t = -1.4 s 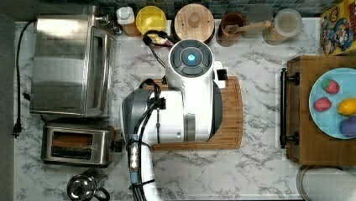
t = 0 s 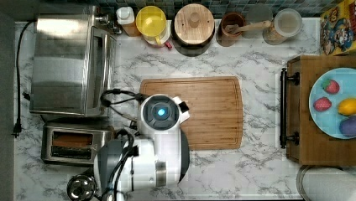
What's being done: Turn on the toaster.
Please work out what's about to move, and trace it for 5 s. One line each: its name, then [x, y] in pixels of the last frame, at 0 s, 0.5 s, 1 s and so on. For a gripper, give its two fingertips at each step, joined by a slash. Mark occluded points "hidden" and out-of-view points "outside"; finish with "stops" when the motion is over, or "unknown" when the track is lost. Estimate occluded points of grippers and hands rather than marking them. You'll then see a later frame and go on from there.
gripper: [152, 132]/[148, 130] [128, 143]/[123, 142] [111, 157]/[106, 157] [112, 149]/[107, 149] [121, 145]/[116, 144] [128, 146]/[123, 146] [127, 146]/[122, 146] [131, 145]/[127, 145] [144, 152]/[140, 152] stops

